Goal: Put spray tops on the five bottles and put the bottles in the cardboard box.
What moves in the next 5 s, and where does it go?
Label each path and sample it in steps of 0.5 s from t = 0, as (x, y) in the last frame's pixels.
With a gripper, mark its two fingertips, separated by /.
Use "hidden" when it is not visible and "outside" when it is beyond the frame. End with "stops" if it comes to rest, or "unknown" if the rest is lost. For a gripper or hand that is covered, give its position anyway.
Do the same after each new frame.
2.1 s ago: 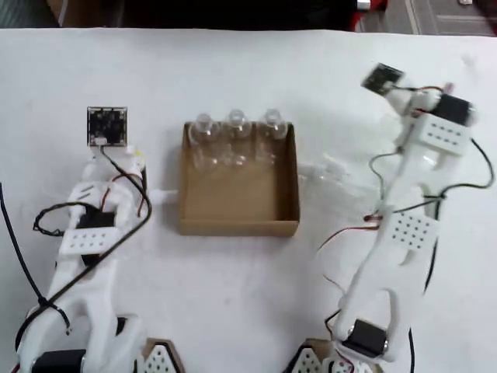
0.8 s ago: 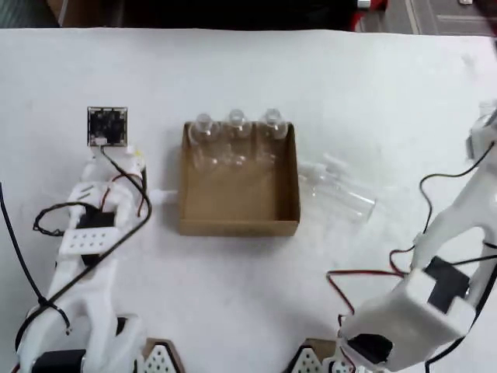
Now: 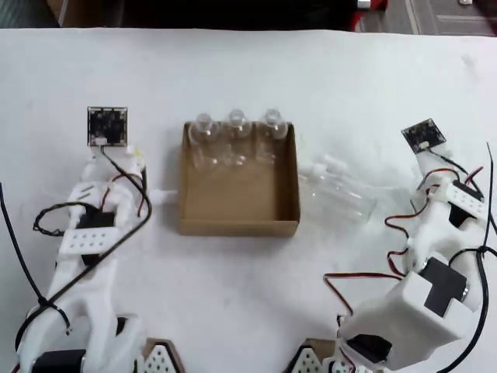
clear plastic bottle: (433, 207) (426, 205) (423, 204) (421, 203) (419, 202) (419, 202) (419, 202) (419, 202) (419, 202) (428, 177) (410, 158)
right gripper: (420, 211)/(436, 199) (413, 213)/(436, 196) (413, 204)/(435, 187) (412, 195)/(435, 178) (410, 192)/(433, 174) (405, 196)/(428, 178) (405, 199)/(426, 181) (405, 201)/(426, 185) (407, 200)/(421, 188) (408, 170)/(422, 158) (373, 142)/(388, 131)

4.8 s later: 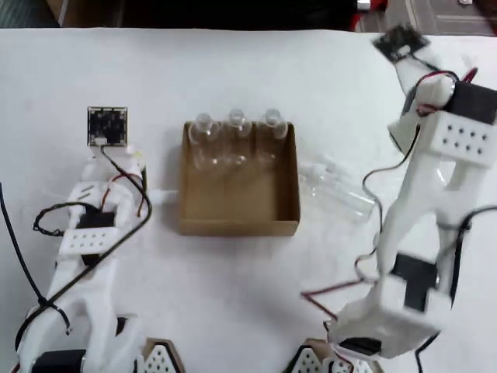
clear plastic bottle: (432, 159) (377, 155) (317, 167) (257, 178) (221, 185) (220, 185) (220, 186) (219, 187) (218, 188) stops
right gripper: (403, 148)/(418, 136) (328, 134)/(343, 124) (279, 146)/(294, 137) (230, 159)/(244, 150) (201, 165)/(214, 156) (202, 161)/(214, 153) (202, 161)/(215, 153) (201, 162)/(216, 153) (199, 164)/(222, 149) (208, 162)/(234, 146) (257, 143)/(289, 133)

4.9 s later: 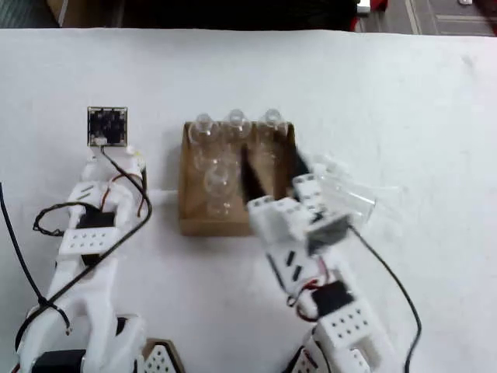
right gripper: (244, 144)/(276, 132) (310, 141)/(341, 137) (308, 146)/(338, 142) (308, 146)/(338, 142) (308, 146)/(338, 142) (307, 147)/(337, 143) (307, 148)/(337, 144) (308, 148)/(338, 144) (309, 149)/(341, 145) (324, 149)/(355, 147) (351, 141)/(381, 145)

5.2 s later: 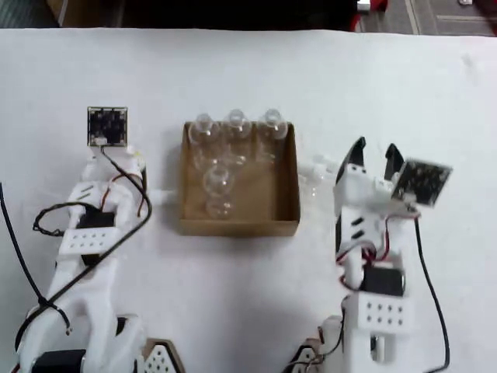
right gripper: (363, 137)/(391, 143) (343, 135)/(372, 139) (336, 180)/(362, 168) (332, 193)/(357, 178) (328, 195)/(354, 182) (333, 198)/(359, 186) (357, 197)/(384, 186) (326, 190)/(351, 176) (323, 195)/(345, 177) (320, 199)/(339, 177) (319, 201)/(334, 179)

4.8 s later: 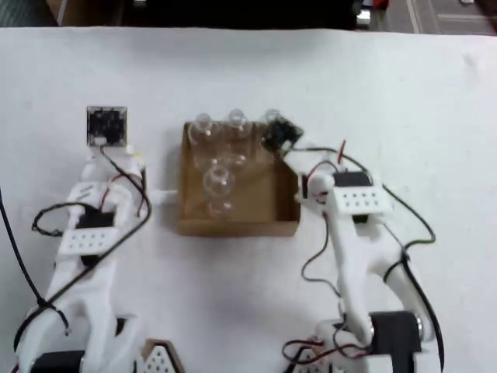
clear plastic bottle: hidden hidden hidden (367, 196) (373, 201) (343, 194) (304, 183) (265, 173) (270, 178) (274, 182) (275, 182)
right gripper: (318, 201)/(335, 178) (319, 201)/(333, 181) (320, 201)/(331, 184) (328, 192)/(338, 176) (321, 162)/(333, 152) (296, 152)/(309, 143) (267, 147)/(282, 140) (238, 142)/(254, 136) (255, 147)/(272, 144) (269, 150)/(286, 151) (270, 149)/(287, 150)

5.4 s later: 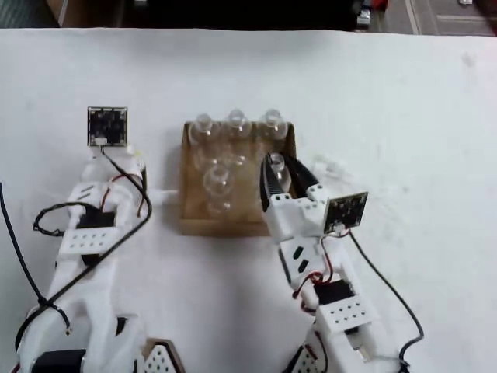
clear plastic bottle: (273, 184) (273, 185) (272, 186) (271, 187) (274, 190) (277, 193) stops
right gripper: (268, 153)/(283, 153) (267, 154)/(281, 153) (266, 155)/(280, 154) (266, 155)/(279, 154) (266, 155)/(285, 153) (266, 155)/(291, 152) (266, 155)/(292, 152) (266, 155)/(293, 152) (293, 140)/(321, 133) (321, 148)/(349, 147) (357, 155)/(384, 161)

